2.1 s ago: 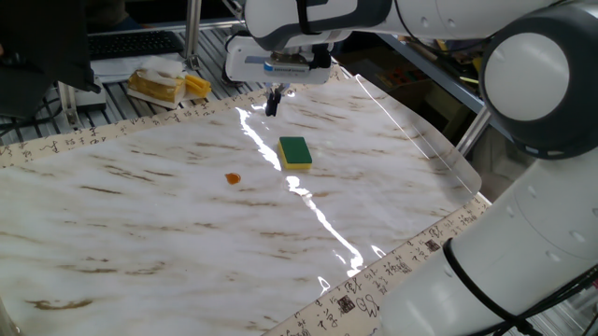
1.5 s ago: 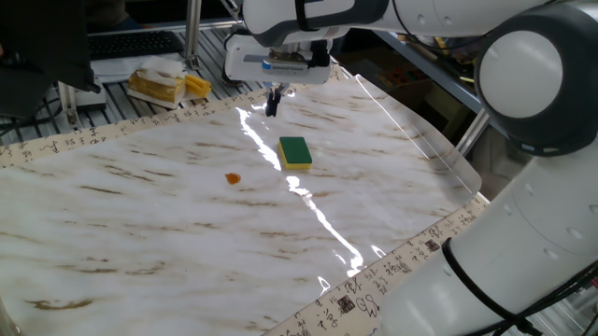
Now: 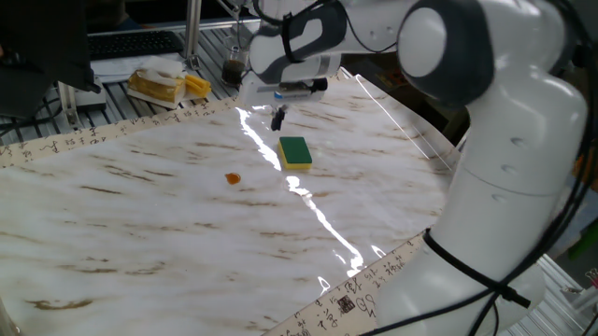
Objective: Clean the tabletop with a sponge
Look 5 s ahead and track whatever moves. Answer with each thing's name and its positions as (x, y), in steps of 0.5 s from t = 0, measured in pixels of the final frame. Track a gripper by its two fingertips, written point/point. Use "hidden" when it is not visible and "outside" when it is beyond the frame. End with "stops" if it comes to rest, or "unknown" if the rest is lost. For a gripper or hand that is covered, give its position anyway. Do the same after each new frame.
gripper: (276, 129)/(276, 129) (279, 133)/(279, 133) (279, 133)/(279, 133) (279, 133)/(279, 133) (279, 134)/(279, 134) (279, 134)/(279, 134) (286, 138)/(286, 138) (293, 145)/(293, 145) stops

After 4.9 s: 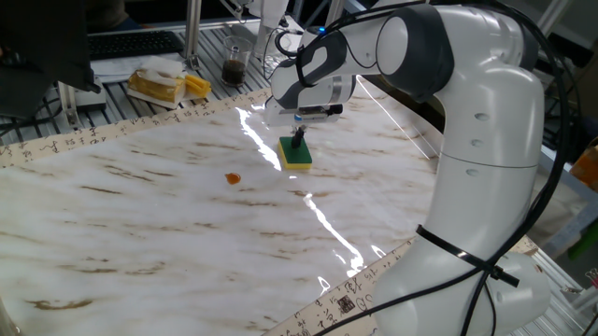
gripper: (295, 146)/(295, 146) (295, 146)/(295, 146) (295, 146)/(295, 146) (295, 146)/(295, 146) (306, 148)/(279, 150) stops

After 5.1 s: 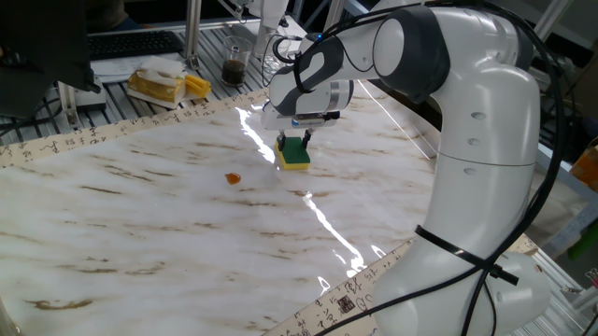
green and yellow sponge: (292, 153) (292, 154) (291, 155) (288, 159) (281, 163) (275, 167) (271, 169) stops
gripper: (305, 148)/(278, 151) (301, 148)/(282, 150) (299, 150)/(280, 151) (296, 154)/(276, 155) (288, 159)/(267, 159) (284, 162)/(263, 162) (276, 167)/(255, 166) stops

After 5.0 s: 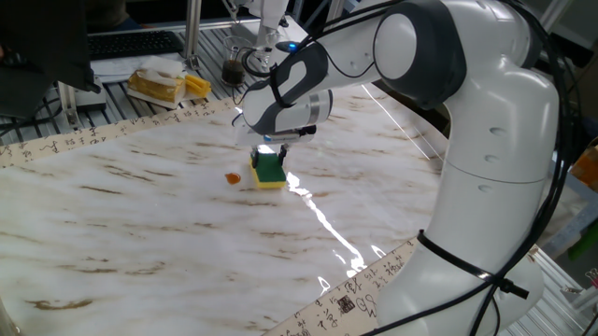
green and yellow sponge: (268, 171) (265, 173) (261, 175) (257, 178) (252, 179) (245, 181) (239, 182) (235, 180) (230, 178) (221, 181) (213, 184)
gripper: (277, 165)/(256, 167) (273, 168)/(252, 169) (270, 171)/(248, 172) (265, 173)/(244, 174) (258, 176)/(236, 176) (252, 177)/(230, 177) (250, 177)/(227, 177) (246, 173)/(223, 171) (241, 176)/(218, 174) (230, 180)/(207, 177) (224, 183)/(200, 179)

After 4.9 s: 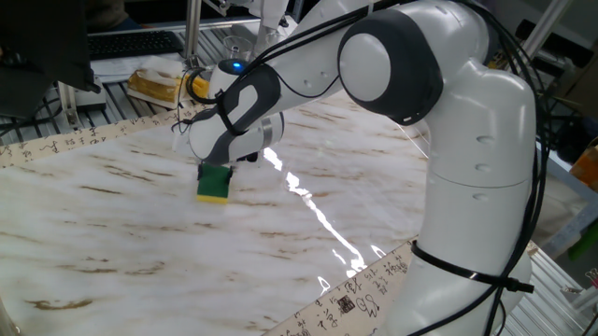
green and yellow sponge: (214, 184) (208, 183) (204, 181) (204, 181) (206, 181) (211, 180) (224, 175) (238, 168) (243, 166) (238, 168) (232, 166)
gripper: (224, 183)/(201, 179) (220, 180)/(196, 176) (218, 179)/(194, 174) (216, 179)/(193, 176) (219, 178)/(195, 176) (225, 176)/(201, 175) (246, 168)/(224, 168) (254, 162)/(231, 163) (253, 162)/(231, 162) (251, 164)/(228, 163) (243, 162)/(220, 161)

